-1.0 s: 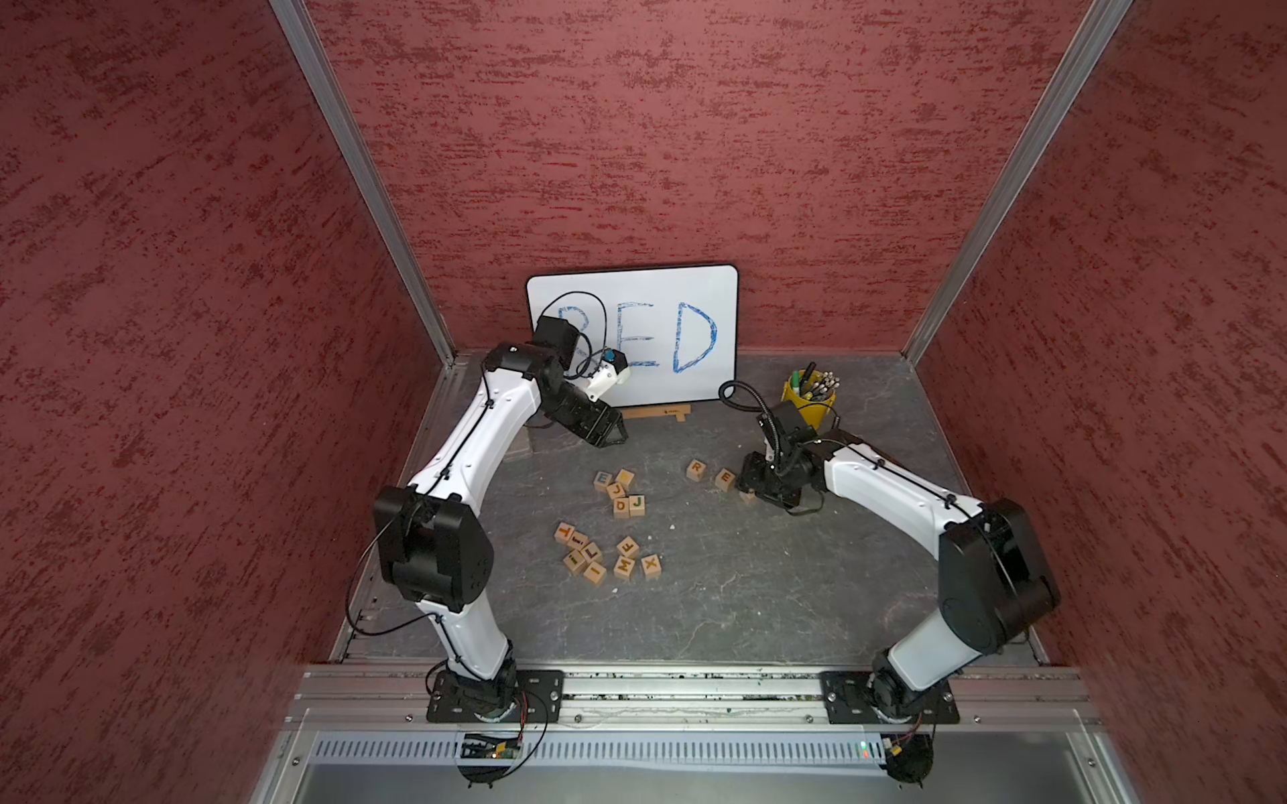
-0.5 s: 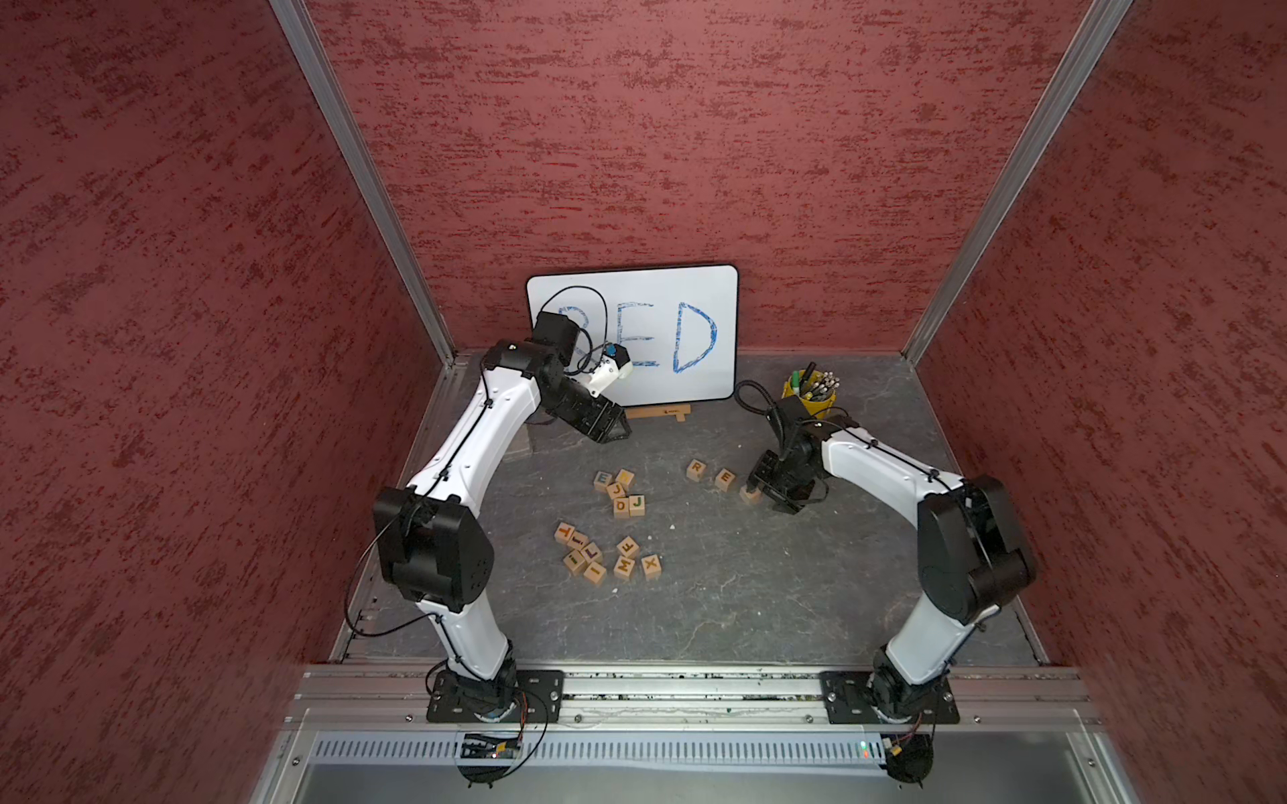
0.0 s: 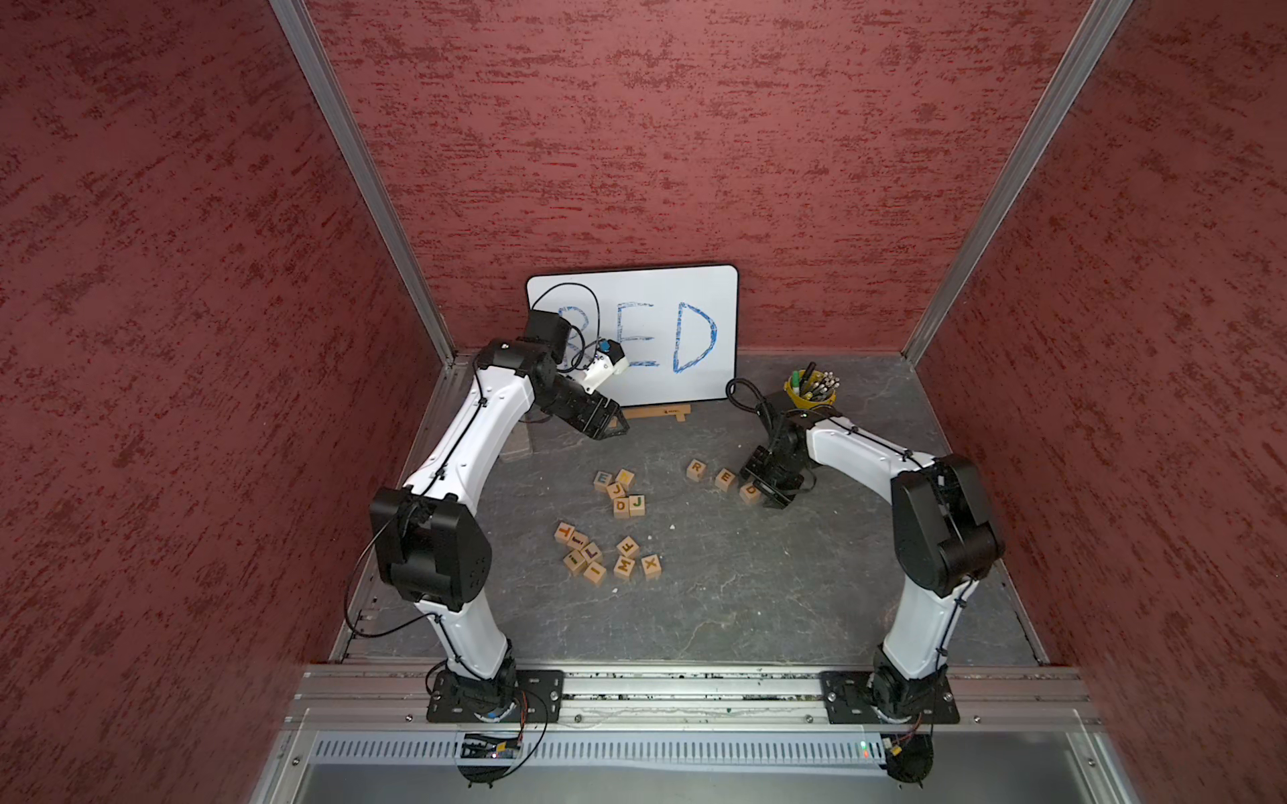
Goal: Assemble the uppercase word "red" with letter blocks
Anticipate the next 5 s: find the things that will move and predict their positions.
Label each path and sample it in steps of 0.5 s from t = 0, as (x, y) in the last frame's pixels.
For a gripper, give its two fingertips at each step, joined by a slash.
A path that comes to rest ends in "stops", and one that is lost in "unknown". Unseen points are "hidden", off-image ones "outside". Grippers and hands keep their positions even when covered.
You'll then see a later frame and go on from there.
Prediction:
robot's right gripper: (742, 486)/(764, 504) (741, 487)/(762, 503) (750, 491)/(763, 499) (757, 492)/(779, 498) (747, 451)/(772, 461) (719, 467)/(744, 475) (717, 471)/(741, 479) (717, 475)/(739, 483) (730, 485)/(745, 488) (732, 489)/(755, 492) (716, 449)/(741, 455)

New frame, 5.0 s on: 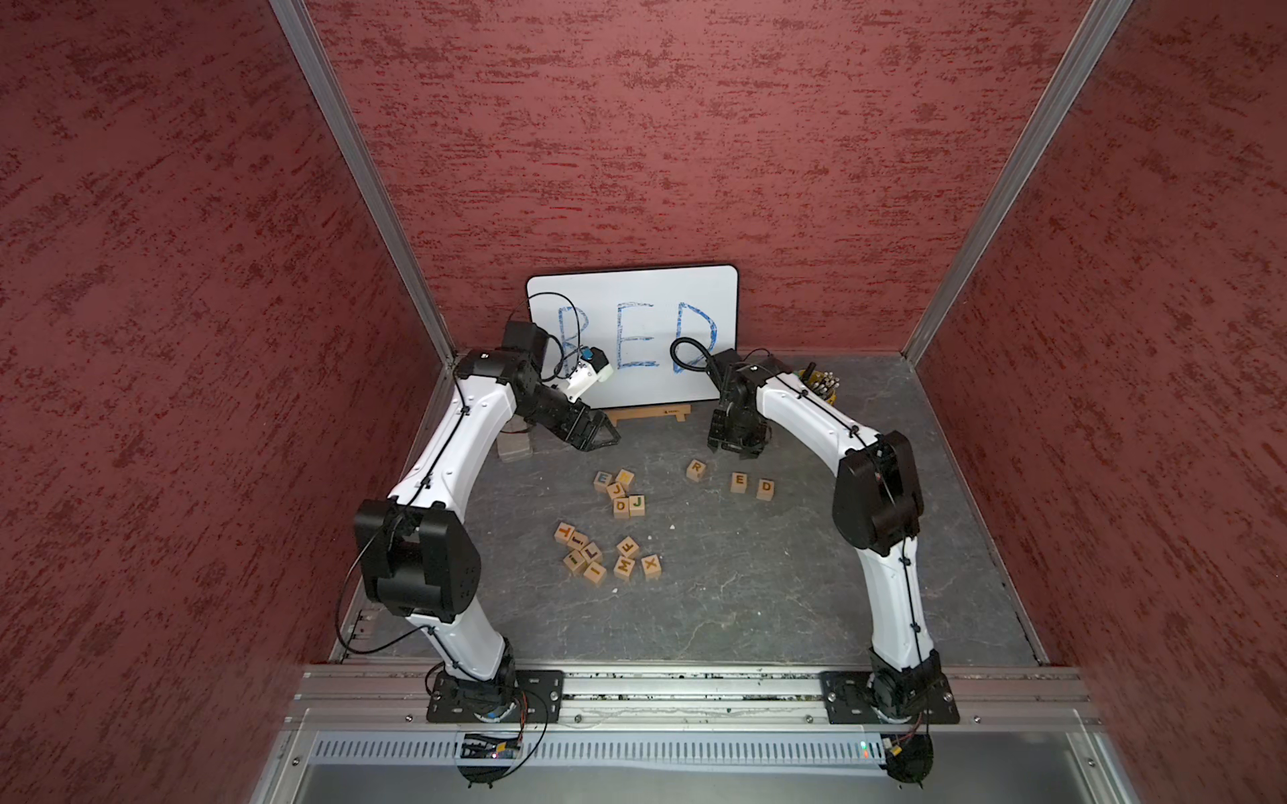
robot's left gripper: (589, 421)/(617, 440) (587, 419)/(617, 441) (587, 421)/(616, 443) (587, 421)/(617, 443) (587, 421)/(617, 443) (591, 423)/(620, 445) (586, 416)/(617, 438) (508, 439)/(550, 437) (506, 471)/(548, 469) (513, 451)/(557, 453) (511, 448)/(555, 449)
robot's right gripper: (716, 449)/(741, 455) (692, 455)/(716, 461) (689, 460)/(713, 466) (688, 465)/(710, 471) (698, 477)/(714, 479) (703, 483)/(725, 487) (700, 459)/(728, 463) (712, 420)/(757, 429) (793, 418)/(848, 420) (859, 462)/(915, 478) (853, 458)/(904, 469)

